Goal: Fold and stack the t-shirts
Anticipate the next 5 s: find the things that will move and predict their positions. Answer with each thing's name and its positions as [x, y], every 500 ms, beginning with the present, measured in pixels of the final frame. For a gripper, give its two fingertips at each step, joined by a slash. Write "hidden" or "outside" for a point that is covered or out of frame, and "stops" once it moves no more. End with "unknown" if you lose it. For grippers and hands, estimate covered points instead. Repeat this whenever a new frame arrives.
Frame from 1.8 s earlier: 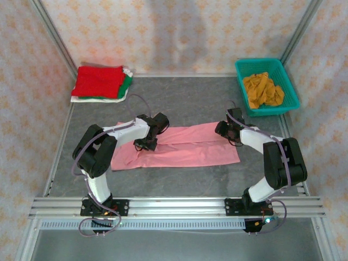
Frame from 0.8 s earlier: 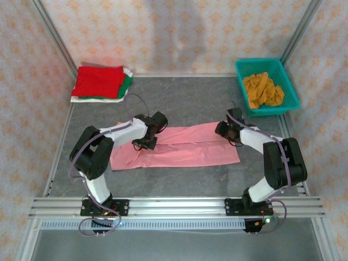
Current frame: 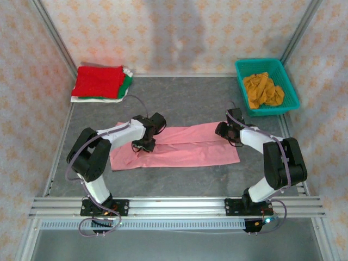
robot's left gripper: [140, 146]/[145, 148] [135, 144]/[141, 146] [135, 145]/[142, 148] [136, 146]/[147, 150] [138, 147]/[142, 148] [139, 144]/[139, 144] [136, 144]/[142, 145] [135, 145]/[140, 146] [137, 145]/[137, 145] [139, 143]/[139, 143] [128, 143]/[139, 145]

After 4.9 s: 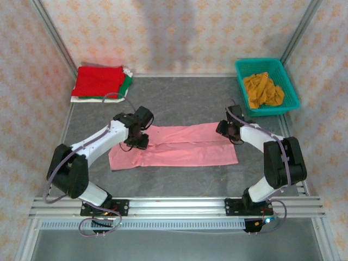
robot's left gripper: [137, 144]/[142, 146] [118, 156]/[125, 155] [128, 159]/[134, 157] [133, 158]/[135, 157] [122, 153]/[122, 153] [131, 158]/[135, 156] [133, 159]/[136, 158] [130, 158]/[130, 158] [117, 159]/[117, 159] [112, 154]/[120, 150] [119, 135]/[124, 132]
robot's right gripper: [221, 129]/[229, 133] [220, 128]/[229, 131] [220, 129]/[229, 132] [220, 129]/[229, 132] [220, 129]/[229, 132] [219, 129]/[228, 132] [219, 129]/[228, 132] [219, 129]/[228, 133] [219, 129]/[228, 133] [218, 128]/[227, 131] [207, 124]/[214, 126]

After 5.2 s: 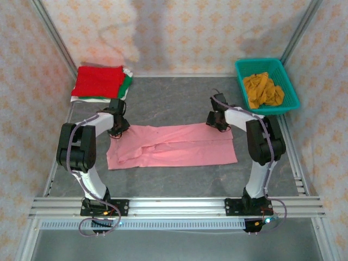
pink t-shirt: [171, 146] [175, 144] [182, 142] [182, 142] [186, 140] [188, 133] [186, 127] [186, 126] [184, 123] [177, 119] [175, 120]
robot's left gripper: [119, 132]/[123, 129] [127, 124]/[131, 121] [150, 101]/[155, 99] [137, 99]/[143, 96] [133, 125]/[138, 122] [154, 95]/[158, 93] [152, 91]/[158, 89] [162, 113]/[167, 111] [161, 105]/[167, 103] [160, 93]/[165, 91] [147, 107]/[155, 104]
robot's right gripper: [211, 123]/[217, 126] [219, 126]/[225, 131] [221, 145]/[228, 152] [210, 121]/[218, 124] [190, 116]/[194, 117] [203, 123]/[208, 124] [197, 115]/[203, 117] [198, 120]/[198, 120] [193, 119]/[193, 119] [186, 113]/[189, 116] [190, 116]/[196, 119]

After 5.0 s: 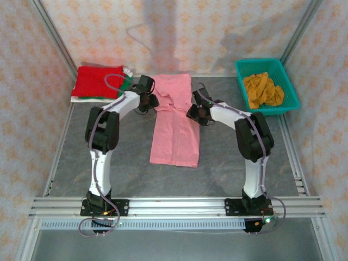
pink t-shirt: [175, 120] [175, 120] [175, 120] [175, 120] [175, 120] [174, 121] [173, 122] [171, 124] [170, 119] [169, 114] [170, 111]
robot's left gripper: [148, 107]/[155, 104] [136, 141]/[145, 138] [143, 159]/[151, 158] [149, 158]/[157, 157] [148, 158]/[154, 157] [154, 159]/[154, 159] [153, 163]/[153, 163] [149, 170]/[149, 170] [146, 172]/[146, 172] [145, 138]/[145, 138] [151, 117]/[151, 117]
robot's right gripper: [190, 116]/[196, 119] [195, 142]/[204, 145] [192, 147]/[199, 150] [192, 148]/[200, 151] [193, 149]/[201, 152] [193, 158]/[201, 161] [192, 162]/[197, 163] [187, 167]/[188, 168] [189, 167]/[189, 167] [184, 137]/[184, 137] [186, 122]/[186, 122]

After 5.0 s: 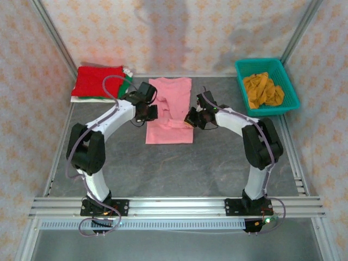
pink t-shirt: [170, 111] [170, 109] [170, 109] [170, 109] [170, 114] [170, 123] stops
robot's left gripper: [151, 117]/[151, 117] [148, 105]/[155, 104] [144, 112]/[151, 111] [153, 127]/[158, 126] [152, 138]/[157, 137] [131, 131]/[144, 127] [136, 158]/[146, 154] [142, 160]/[151, 158] [145, 157]/[154, 155] [150, 156]/[155, 155] [150, 156]/[152, 155]
robot's right gripper: [186, 122]/[186, 122] [183, 104]/[186, 107] [185, 112]/[189, 114] [178, 125]/[180, 126] [180, 139]/[182, 140] [181, 130]/[197, 134] [194, 142]/[204, 147] [194, 144]/[204, 148] [194, 144]/[203, 147] [195, 146]/[204, 150] [192, 148]/[201, 151]

